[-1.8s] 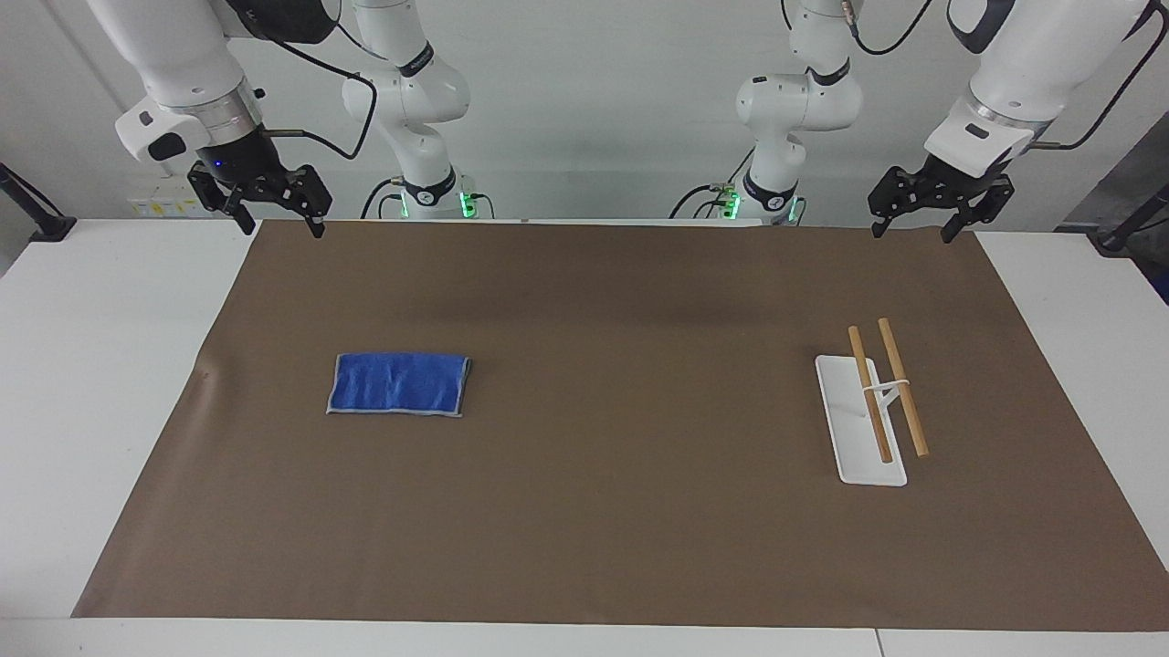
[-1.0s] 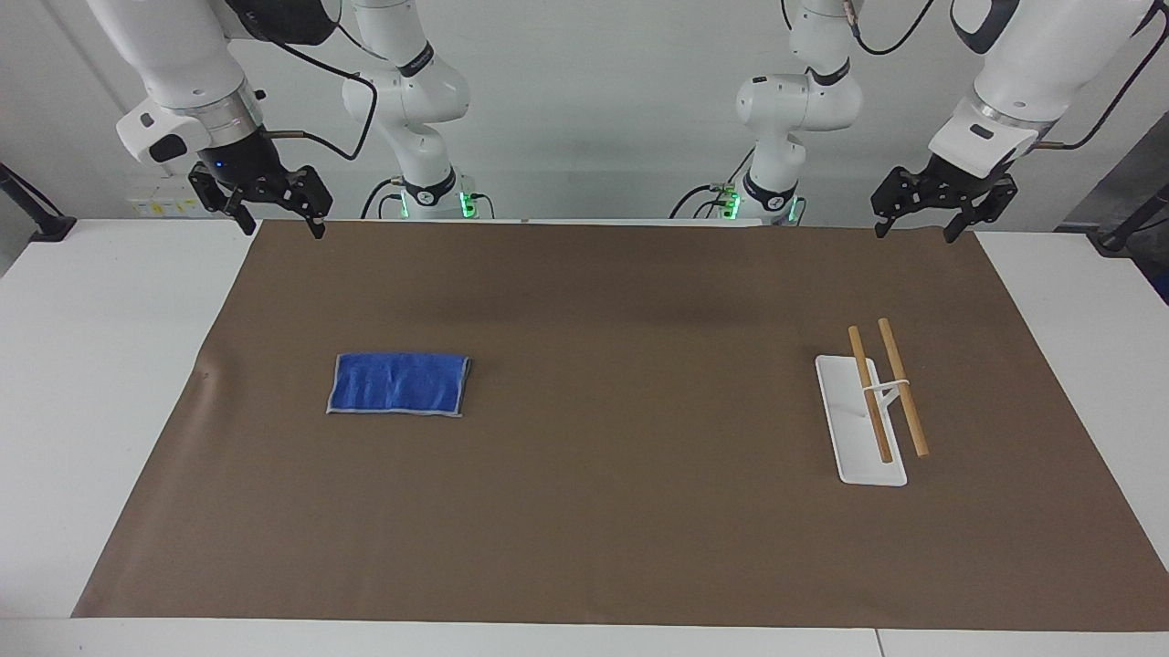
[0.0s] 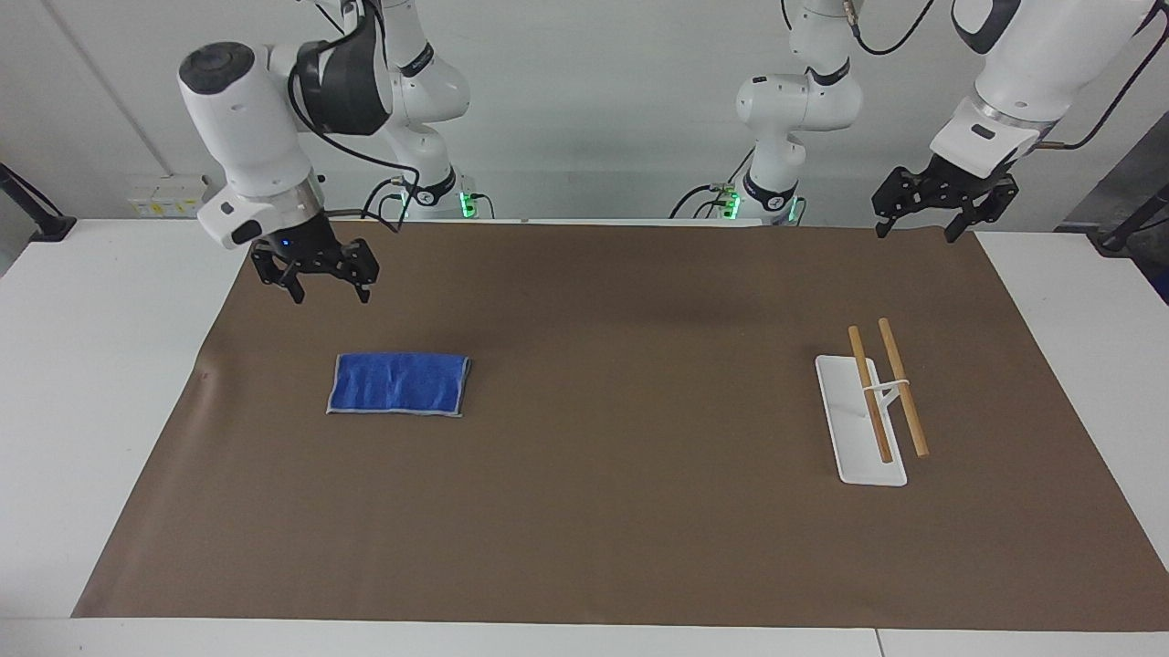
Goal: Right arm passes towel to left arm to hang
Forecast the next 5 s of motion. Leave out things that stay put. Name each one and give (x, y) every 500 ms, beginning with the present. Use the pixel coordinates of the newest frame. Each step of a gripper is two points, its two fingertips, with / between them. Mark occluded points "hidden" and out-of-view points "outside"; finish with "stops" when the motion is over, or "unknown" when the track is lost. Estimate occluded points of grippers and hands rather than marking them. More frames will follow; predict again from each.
blue towel: (398, 383) (398, 383) (398, 383) (398, 383) (398, 383) (398, 383) (398, 383) (399, 385) (405, 388) (432, 394) (481, 380)
robot's right gripper: (303, 300)/(364, 300) (352, 358)/(405, 354) (365, 375)/(415, 370) (369, 387)/(418, 382) (370, 386)/(419, 382) (370, 385)/(419, 380) (372, 382)/(420, 378) (383, 384)/(409, 381) (397, 379)/(400, 379) (430, 381)/(432, 381) (472, 367)/(474, 366)

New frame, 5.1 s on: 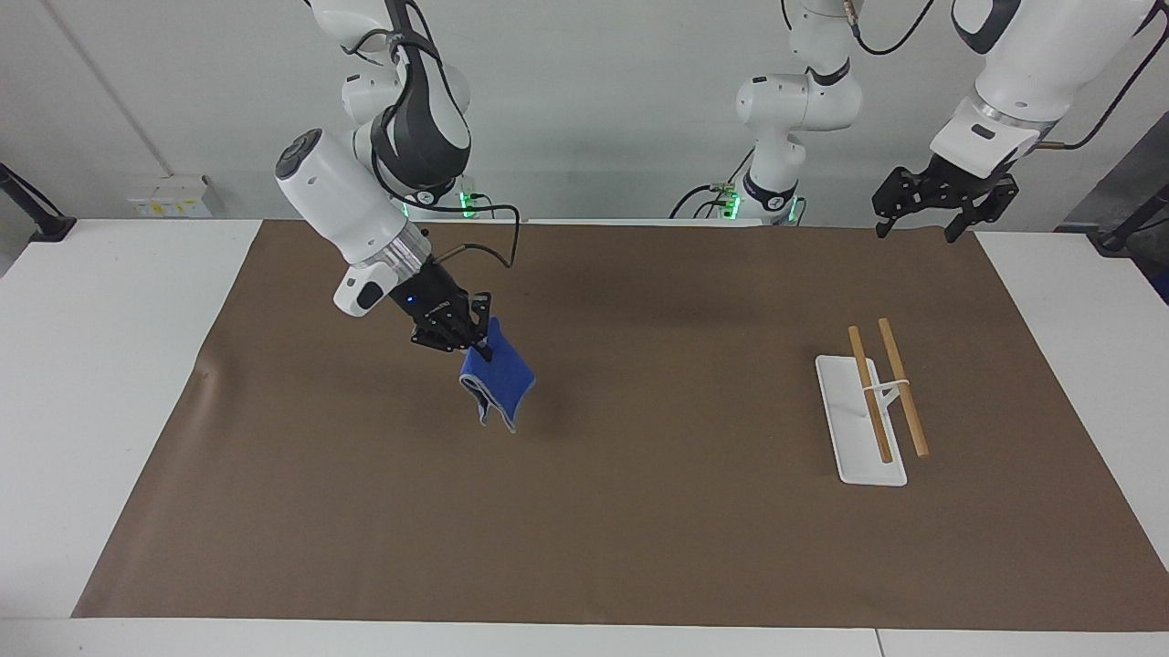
blue towel: (497, 374) (544, 338) (605, 297) (621, 281) (630, 274) (630, 270) stops
robot's left gripper: (884, 233)/(948, 237) (880, 233)/(944, 237) (838, 244)/(896, 248) (769, 268)/(803, 261) (703, 263)/(716, 250) (682, 267)/(673, 250) (669, 278)/(657, 259) (676, 283)/(660, 267) (668, 288)/(660, 281) (669, 290)/(668, 289) (671, 290)/(670, 290)
robot's right gripper: (486, 359)/(488, 358) (533, 324)/(535, 322) (592, 284)/(593, 283) (612, 266)/(613, 264) (621, 259)/(621, 258) (620, 260)/(621, 258) (621, 245)/(622, 243) stops

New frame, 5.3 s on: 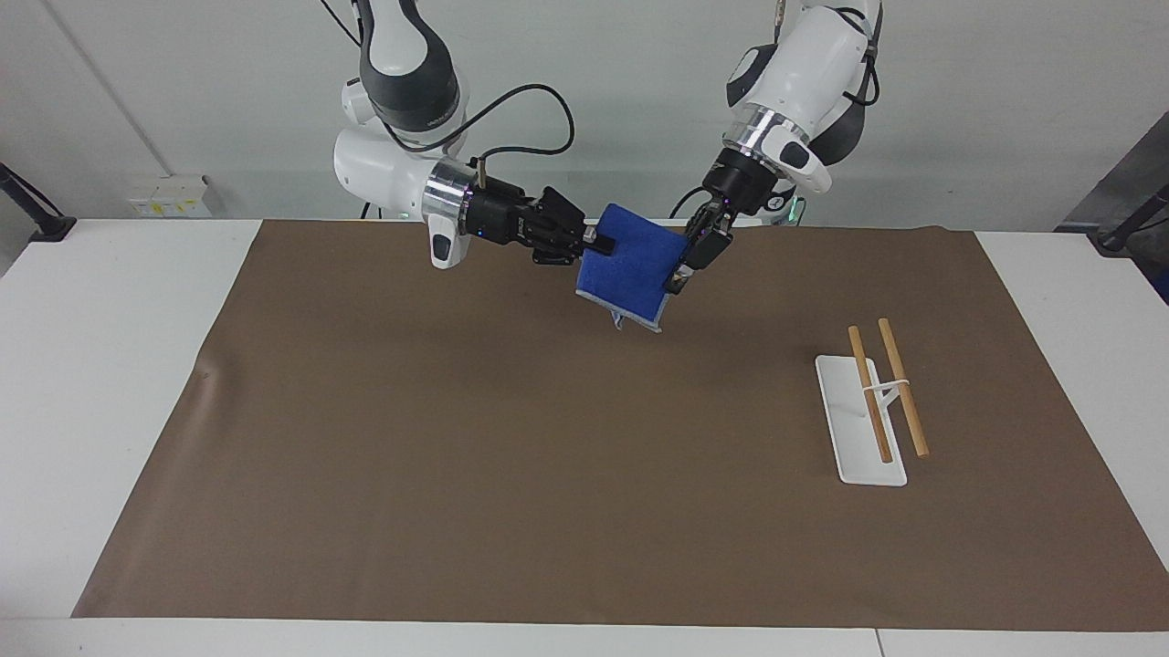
blue towel: (632, 266) (681, 300) (734, 330) (810, 355) (858, 370) (893, 386) (914, 389) (916, 392) (915, 396) (880, 400) (880, 399)
robot's left gripper: (671, 290)/(671, 290) (693, 301)/(693, 301) (765, 333)/(765, 333) (839, 360)/(838, 359) (901, 375)/(900, 374) (963, 392)/(961, 392) (1003, 391)/(1001, 391) (1011, 398)/(1004, 395) (1028, 397)/(1012, 391) (1069, 390)/(1007, 373) (1050, 386)/(998, 365)
robot's right gripper: (612, 255)/(614, 247) (597, 267)/(611, 231) (508, 317)/(545, 286) (389, 348)/(445, 332) (343, 325)/(406, 317) (310, 288)/(377, 281) (267, 257)/(334, 254) (262, 248)/(326, 247) (263, 242)/(328, 241) (254, 237)/(319, 237) (253, 235)/(318, 235)

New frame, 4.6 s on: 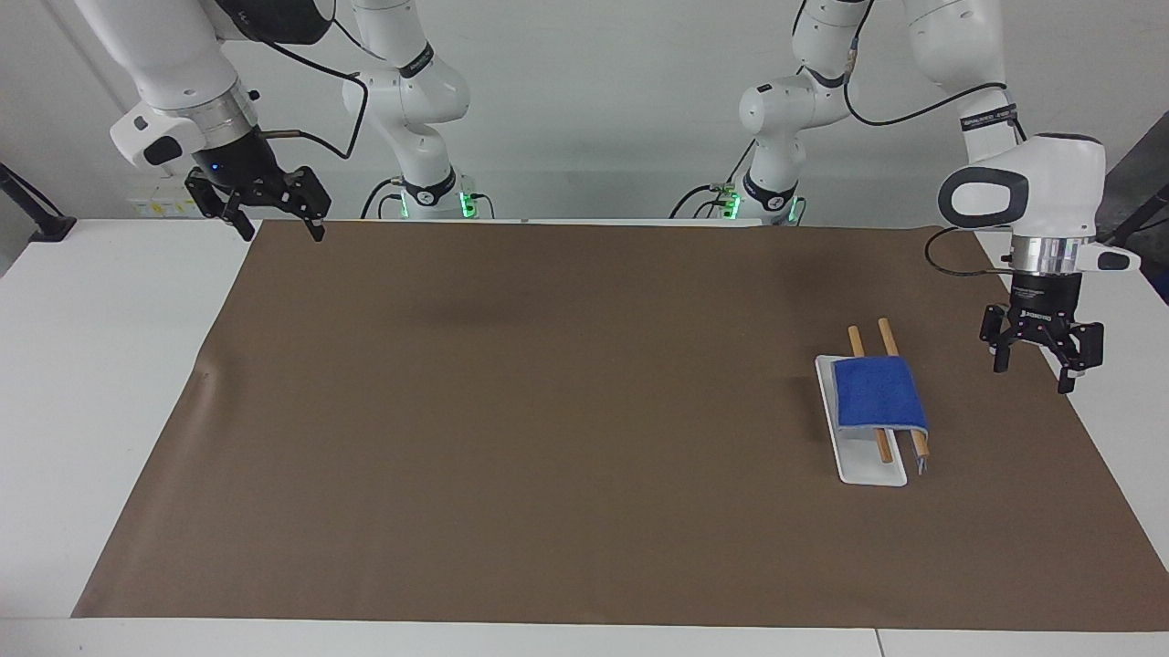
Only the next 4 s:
robot's left gripper: (1068, 390)/(1007, 372) (1039, 386)/(990, 365) (927, 366)/(909, 342) (857, 337)/(888, 319) (875, 324)/(931, 321) (899, 279)/(966, 280) (887, 229)/(954, 234) (882, 218)/(948, 223) (880, 216)/(945, 221)

